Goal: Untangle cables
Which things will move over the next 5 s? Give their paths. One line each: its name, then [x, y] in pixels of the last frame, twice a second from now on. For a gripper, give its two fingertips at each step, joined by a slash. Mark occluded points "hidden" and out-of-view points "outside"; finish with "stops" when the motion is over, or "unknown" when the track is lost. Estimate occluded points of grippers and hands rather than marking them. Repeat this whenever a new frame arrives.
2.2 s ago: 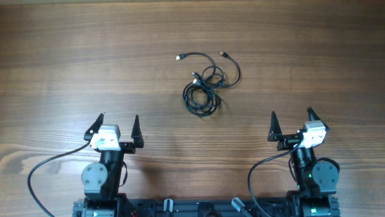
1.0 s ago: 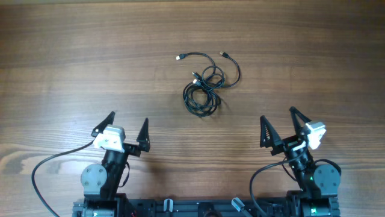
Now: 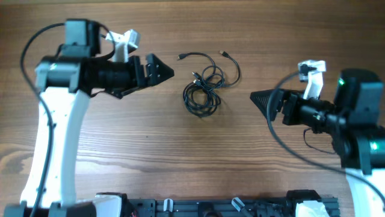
short black cable: [209, 87] [209, 87] [210, 87] [219, 83] [242, 74] [260, 76] [242, 78] [242, 68] [239, 68] [214, 82] [161, 97]
long black USB cable: [203, 93] [203, 93] [204, 93] [214, 90] [237, 85] [254, 92] [237, 92] [237, 83] [232, 84] [212, 95] [167, 107]
thin black cable: [212, 83] [212, 83] [212, 83] [220, 80] [240, 75] [258, 80] [244, 82] [244, 71] [240, 72] [215, 85] [164, 99]
robot's left gripper: [150, 82]/[173, 73] [179, 97]/[205, 83] [190, 102]/[203, 94] [204, 95]/[204, 95] [231, 77]/[231, 77] [243, 69]/[243, 69] [168, 70]/[168, 70] [177, 28]/[177, 28] [162, 57]/[162, 57] [160, 80]/[161, 79] [104, 83]/[104, 83]
robot's right gripper: [252, 96]/[275, 98] [254, 103]/[280, 113] [252, 103]/[276, 113] [252, 103]/[276, 113] [246, 77]/[264, 87] [261, 88]/[282, 100] [264, 94]/[292, 109] [265, 86]/[293, 101] [267, 77]/[280, 82] [264, 77]/[276, 84] [279, 59]/[294, 70]

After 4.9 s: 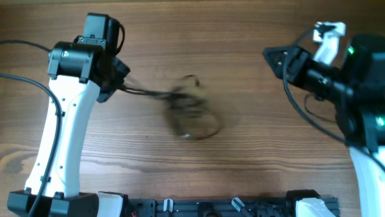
short black cable: [174, 102] [176, 90] [238, 94] [232, 94] [227, 93] [233, 86] [233, 88] [115, 96] [191, 93] [217, 93] [222, 86]
long black USB cable: [182, 112] [175, 95] [229, 95] [223, 98] [217, 99] [219, 95] [217, 98] [108, 109] [183, 98] [203, 94] [210, 88]
thin black cable: [179, 103] [177, 93] [236, 99] [230, 100] [226, 99] [232, 92] [229, 96] [114, 103] [190, 101] [216, 101] [221, 93]
robot's left gripper: [110, 84]/[110, 83] [176, 46]/[176, 46] [211, 62]/[212, 62] [219, 60]/[219, 60] [220, 60]/[220, 60] [160, 77]/[160, 77] [140, 84]/[140, 84] [137, 59]/[137, 59] [215, 56]/[216, 56] [215, 43]/[215, 43] [209, 33]/[209, 33]
robot's right gripper: [267, 53]/[281, 60] [265, 62]/[285, 74] [256, 69]/[271, 79] [237, 73]/[251, 83] [236, 82]/[237, 83] [258, 62]/[259, 62] [278, 70]/[278, 71] [284, 53]/[299, 66] [248, 74]/[264, 83] [221, 82]/[236, 86] [217, 87]/[231, 90]

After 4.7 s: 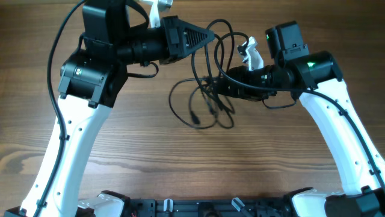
short black cable: [217, 88] [226, 85] [228, 82] [204, 90] [181, 102] [195, 98] [209, 94] [223, 84] [237, 71] [240, 62] [236, 58]
long black USB cable: [205, 90] [214, 87] [215, 87] [198, 100] [184, 113] [193, 105] [202, 97] [208, 95] [213, 96] [216, 105] [219, 121]
thin black cable: [216, 95] [224, 91] [226, 88] [204, 95] [183, 107] [193, 105] [202, 103] [211, 94] [218, 79] [225, 72] [230, 68]
robot's left gripper: [212, 36]/[212, 36] [214, 33]/[214, 33] [149, 60]/[149, 60] [134, 73]/[134, 73] [145, 56]/[145, 56] [222, 56]/[222, 56] [222, 32]/[222, 32] [223, 21]/[223, 21] [155, 56]/[155, 55] [135, 61]/[141, 56] [174, 64]/[204, 69]
robot's right gripper: [216, 90]/[228, 92] [226, 74]/[233, 77] [242, 64]/[243, 64] [269, 72]/[270, 73] [271, 46]/[275, 48] [244, 73]/[256, 77] [217, 90]/[235, 92] [215, 94]/[216, 94] [248, 63]/[249, 63] [273, 44]/[273, 44] [248, 28]/[248, 28]

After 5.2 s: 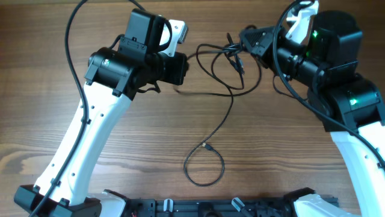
short black cable: [230, 60] [185, 64] [228, 71] [226, 72] [236, 74] [238, 75] [219, 73] [211, 61] [240, 63] [206, 101] [206, 101]
long black USB cable: [217, 120] [192, 117] [203, 121] [199, 120] [204, 118] [201, 117] [180, 120] [173, 126] [186, 131] [196, 131] [196, 131]
thin black cable: [224, 69] [185, 69] [224, 78] [222, 80] [231, 84] [225, 86] [184, 86] [167, 80] [192, 81] [211, 92] [211, 92]
robot's left gripper: [183, 65]/[186, 66] [139, 47]/[139, 47] [223, 57]/[223, 57] [232, 47]/[232, 47] [232, 48]/[232, 48] [154, 62]/[154, 62] [114, 50]/[114, 50] [129, 76]/[156, 60] [153, 79]/[181, 68] [153, 80]/[181, 69] [140, 84]/[164, 65]
robot's right gripper: [243, 35]/[243, 36] [284, 52]/[286, 55] [243, 63]/[266, 74] [235, 59]/[253, 61] [243, 58]/[249, 59] [267, 69]/[268, 69] [286, 56]/[286, 56] [270, 26]/[270, 26] outside [260, 39]/[288, 56] [223, 82]/[250, 81]

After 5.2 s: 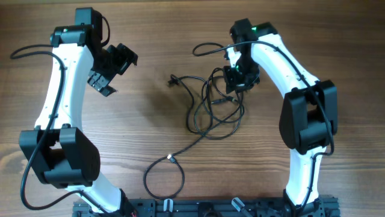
short black cable: [206, 101] [220, 88] [233, 75] [207, 86] [199, 86] [198, 83] [171, 49] [121, 10] [51, 21] [59, 28] [59, 33]
thin black cable: [211, 92] [205, 90] [198, 88] stops
robot's left gripper: [116, 89]/[135, 65] [123, 89]/[143, 65] [135, 85]/[158, 64] [149, 74]/[173, 62] [188, 72]/[209, 79] [199, 76]/[204, 78] [191, 61]/[191, 61] outside outside [46, 8]/outside [43, 18]/[66, 2]
robot's right gripper: [229, 92]/[235, 91] outside outside [218, 15]/[218, 15] [204, 25]/[204, 25] [205, 18]/[205, 18] [210, 12]/[226, 32] [220, 11]/[244, 27] [220, 12]/[244, 26] [217, 13]/[241, 27] [213, 16]/[238, 27]

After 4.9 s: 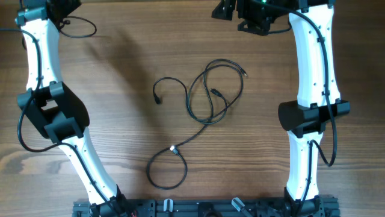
long black USB cable: [197, 125] [197, 125] [197, 125] [197, 125] [197, 125] [197, 125] [197, 125] [209, 105] [207, 75] [221, 77] [239, 92]
thin black cable: [198, 89] [198, 89] [198, 89] [198, 89] [198, 89] [198, 89] [198, 89] [197, 83] [196, 73] [205, 79] [215, 86]
robot's left gripper: [48, 14]/outside [35, 36]/[58, 20] [127, 32]/[153, 16] [134, 70]/[169, 63] [187, 116]/[209, 118] [191, 121]/[209, 129] [192, 131]/[197, 134] [218, 101]/[218, 101] [212, 32]/[212, 32] [227, 37]/[227, 37] [245, 37]/[245, 37]
robot's right gripper: [213, 16]/[238, 27] [211, 16]/[236, 28] [224, 7]/[253, 13] [268, 55]/[308, 55] [244, 82]/[276, 86] [244, 82]/[276, 86] [244, 82]/[276, 86] [244, 78]/[275, 83] stops

